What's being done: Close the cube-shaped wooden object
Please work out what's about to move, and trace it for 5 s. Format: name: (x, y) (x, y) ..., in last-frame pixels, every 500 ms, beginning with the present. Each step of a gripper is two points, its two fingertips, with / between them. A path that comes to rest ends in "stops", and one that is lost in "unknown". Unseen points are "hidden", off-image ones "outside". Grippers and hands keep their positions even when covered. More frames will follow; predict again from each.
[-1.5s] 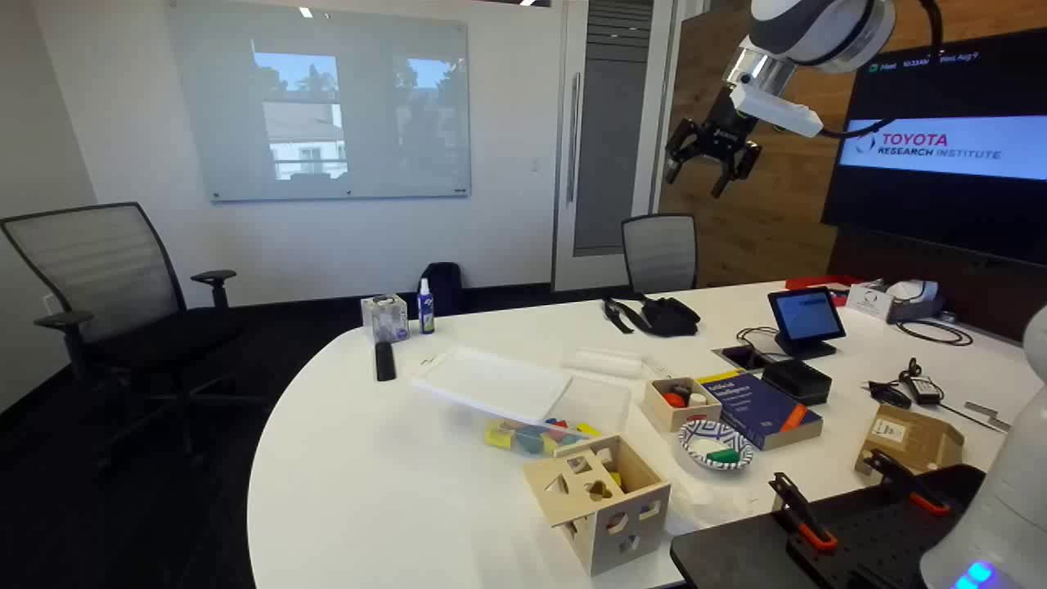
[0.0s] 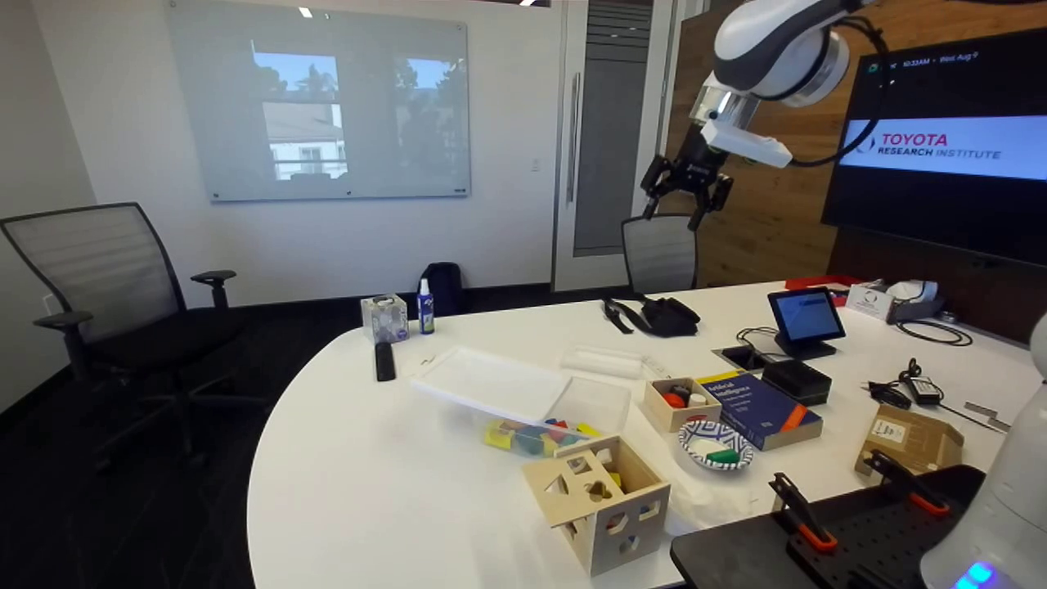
gripper: (688, 227)/(647, 217) (635, 313)/(593, 308) (600, 388)/(555, 384) (576, 425)/(528, 423) (553, 459)/(505, 458) (537, 483)/(489, 484) (517, 483)/(469, 486) (517, 485)/(468, 489) (521, 492)/(473, 496) (517, 492)/(470, 495) (515, 509)/(466, 514)

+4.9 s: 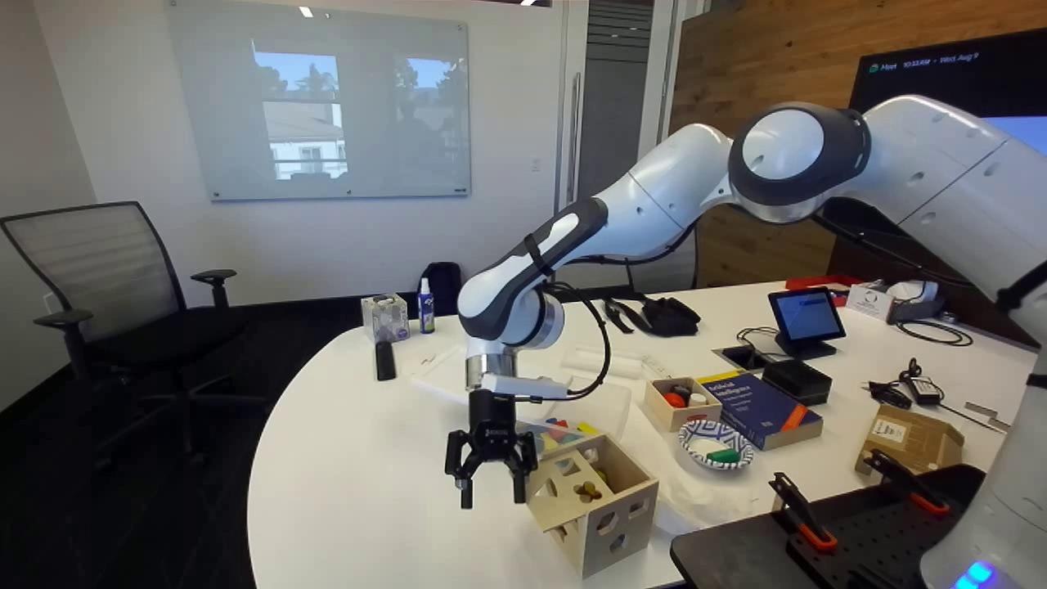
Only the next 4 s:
wooden sliding lid with cutouts: (560, 489) (560, 491) (560, 492) (562, 491) (570, 485) (577, 480) (583, 476) (588, 471) (592, 468)
gripper: (516, 503)/(468, 507) (497, 554)/(441, 564) (486, 573)/(425, 584) (509, 542)/(452, 551) (519, 531)/(465, 540) (530, 532)/(475, 539) (538, 512)/(485, 518) (547, 505)/(495, 509) (559, 506)/(506, 506)

